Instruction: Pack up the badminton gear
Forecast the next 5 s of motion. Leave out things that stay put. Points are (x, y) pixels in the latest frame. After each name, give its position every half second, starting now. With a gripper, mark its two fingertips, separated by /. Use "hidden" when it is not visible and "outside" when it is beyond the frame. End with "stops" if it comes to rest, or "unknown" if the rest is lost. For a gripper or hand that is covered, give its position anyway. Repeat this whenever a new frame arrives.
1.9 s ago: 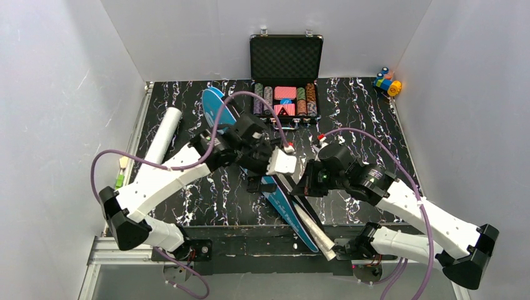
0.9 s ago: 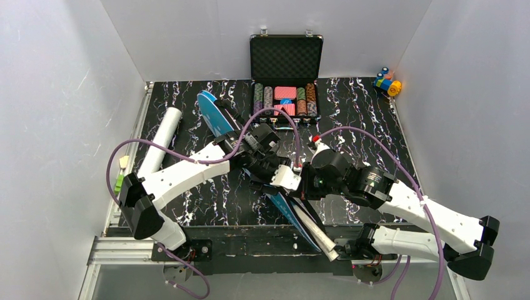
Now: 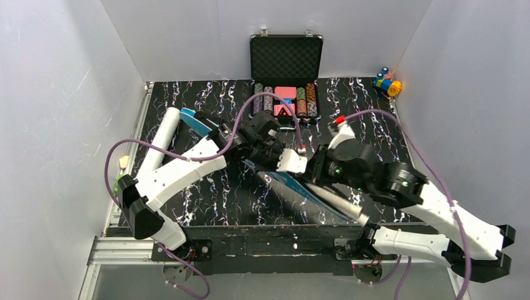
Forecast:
blue SPORT racket bag: (263, 165) (246, 149) (242, 154) (240, 157) (238, 159) (238, 158) (240, 157) (236, 159) (238, 159) (236, 161) (233, 165)
white-handled badminton racket: (274, 167) (261, 140) (254, 143) (246, 148) (240, 152) (239, 152) (239, 152) (237, 153) (237, 153) (236, 156) (233, 161)
white-handled badminton racket: (272, 163) (257, 136) (249, 140) (241, 145) (236, 149) (237, 150) (237, 149) (235, 151) (235, 152) (234, 154) (232, 159)
robot's left gripper: (278, 167)/(278, 168) (264, 131)/(264, 131) (248, 135)/(248, 136) (244, 139)/(245, 140) (243, 142)/(243, 142) (246, 144)/(247, 144) (249, 140)/(249, 141) (249, 142)/(249, 143) (248, 142)/(249, 143) (247, 145)/(247, 146) (246, 148)/(246, 149)
robot's right gripper: (298, 171)/(301, 171) (360, 124)/(364, 126) (355, 82)/(355, 82) (343, 99)/(343, 99) (330, 110)/(330, 110) (319, 124)/(319, 124) (342, 103)/(342, 103) (319, 117)/(319, 117) (331, 106)/(331, 106) (319, 112)/(319, 112) (325, 122)/(325, 122)

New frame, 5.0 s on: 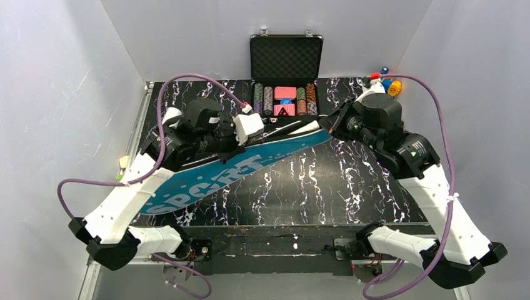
blue SPORT racket bag: (233, 166) (239, 160) (233, 156) (234, 154) (233, 154) (233, 156) (234, 157) (234, 157) (237, 156) (240, 156) (241, 157)
robot's left gripper: (245, 149)/(246, 149) (249, 145)/(249, 145) (246, 135)/(247, 135) (247, 131)/(248, 132) (250, 134)/(250, 134) (252, 136)/(252, 136) stops
robot's right gripper: (320, 121)/(320, 121) (331, 101)/(331, 101) (277, 145)/(286, 150) (268, 135)/(273, 141) (269, 124)/(274, 130) (264, 124)/(268, 129) (264, 126)/(266, 129) (265, 127)/(266, 127) (277, 129)/(277, 129) (283, 126)/(283, 126) (299, 123)/(299, 123)

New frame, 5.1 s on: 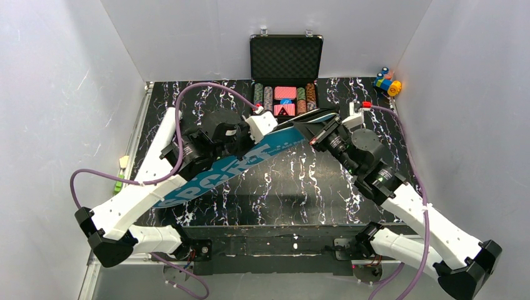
blue SPORT racket bag: (242, 157) (243, 160) (245, 162) (244, 162) (253, 160) (265, 163) (269, 173) (256, 185) (261, 172) stops
robot's left gripper: (253, 138)/(253, 138) (253, 138)/(253, 139) (254, 141)/(254, 141) (262, 143)/(262, 143) (286, 140)/(286, 141) (308, 141)/(308, 141) (302, 173)/(302, 174) (291, 182)/(291, 183) (295, 163)/(294, 186) (226, 107)/(245, 124) (179, 150)/(199, 148)
robot's right gripper: (297, 123)/(297, 123) (329, 114)/(329, 114) (344, 117)/(344, 117) (356, 123)/(356, 124) (369, 127)/(376, 136) (370, 139)/(377, 149) (370, 144)/(377, 153) (365, 145)/(370, 154) (362, 142)/(370, 155) (356, 122)/(372, 136) (348, 142)/(370, 151)

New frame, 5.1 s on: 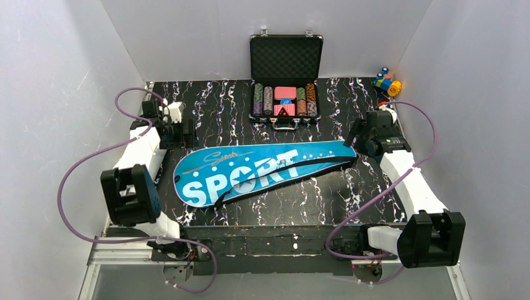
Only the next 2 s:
robot's left gripper: (179, 148)/(199, 146) (182, 151)/(202, 149) (183, 158)/(203, 156) (177, 148)/(199, 148) (174, 147)/(195, 145)
robot's right gripper: (349, 142)/(371, 152) (349, 148)/(371, 157) (358, 151)/(378, 161) (364, 148)/(384, 160) (362, 146)/(383, 156)

